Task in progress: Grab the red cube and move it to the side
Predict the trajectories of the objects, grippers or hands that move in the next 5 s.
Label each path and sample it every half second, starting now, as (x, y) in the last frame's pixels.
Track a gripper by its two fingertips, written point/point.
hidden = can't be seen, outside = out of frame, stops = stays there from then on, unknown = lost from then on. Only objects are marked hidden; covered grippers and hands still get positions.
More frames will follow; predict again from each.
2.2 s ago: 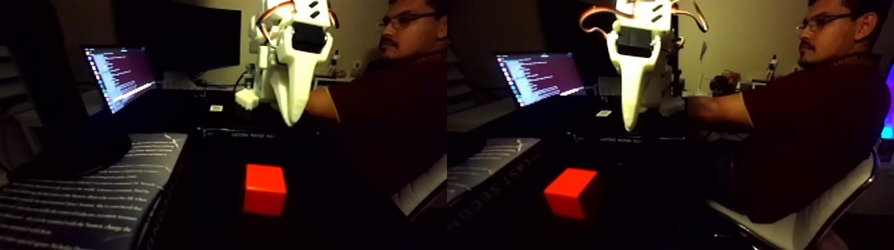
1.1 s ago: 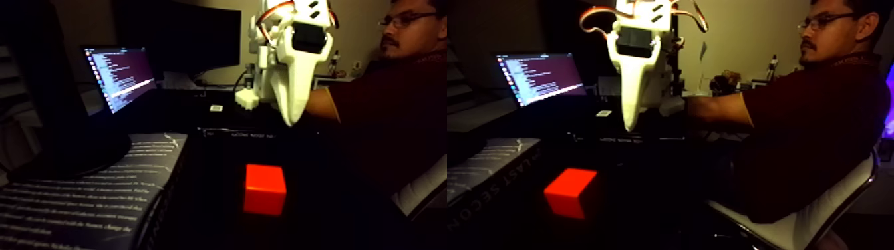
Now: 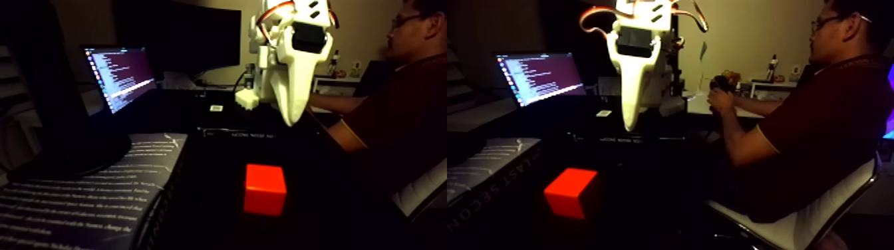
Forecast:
gripper: (288, 123)/(292, 126) (288, 123)/(292, 126) (288, 122)/(294, 123) (284, 116)/(296, 115) (283, 113)/(296, 115) (274, 110)/(285, 114) (259, 110)/(275, 115) (259, 115)/(295, 124) (266, 121)/(317, 132) (264, 127)/(344, 140) (248, 128)/(339, 144)

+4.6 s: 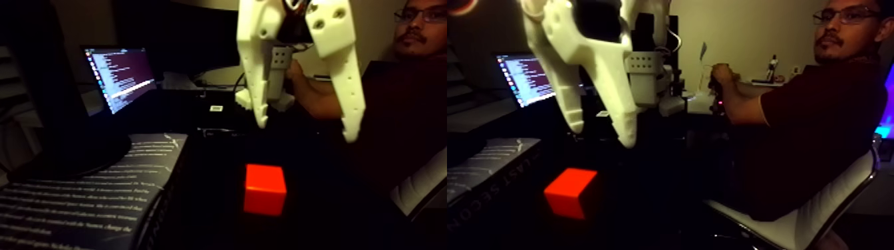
red cube: (265, 189) (265, 189) (265, 189) (265, 189) (265, 189) (265, 189) (265, 189) (263, 189) (258, 190) (253, 195) (249, 210)
gripper: (261, 127)/(351, 141) (245, 128)/(336, 145) (229, 130)/(322, 149) (230, 144)/(320, 163) (229, 160)/(315, 182) (230, 169)/(317, 191) (230, 177)/(321, 198) (232, 181)/(312, 200) (233, 182)/(295, 198) (236, 182)/(280, 195) (242, 177)/(278, 187)

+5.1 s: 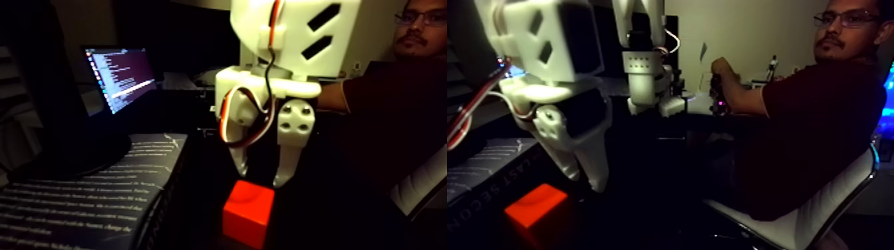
red cube: (249, 214) (249, 214) (249, 214) (249, 214) (249, 214) (249, 212) (249, 210) (250, 208) (251, 203) (236, 182) (198, 142)
gripper: (243, 176)/(278, 186) (240, 180)/(295, 201) (236, 184)/(300, 207) (231, 186)/(295, 215) (232, 190)/(295, 221) (234, 192)/(292, 222) (235, 191)/(286, 219) (236, 190)/(280, 216) (236, 187)/(278, 212) (224, 171)/(262, 192) (193, 137)/(221, 153)

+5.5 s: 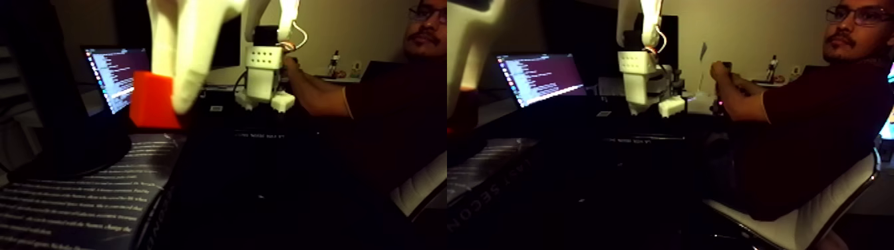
red cube: (159, 102) (139, 95) (136, 126) (137, 150) stops
gripper: (162, 103)/(180, 113) (147, 99)/(152, 107) (142, 128)/(145, 139) (140, 148)/(142, 160) (133, 144)/(134, 158) (146, 99)/(172, 105) (214, 86)/(275, 84) (267, 103)/(307, 104) (283, 119)/(291, 121) (288, 124)/(292, 128) (289, 123)/(294, 126)

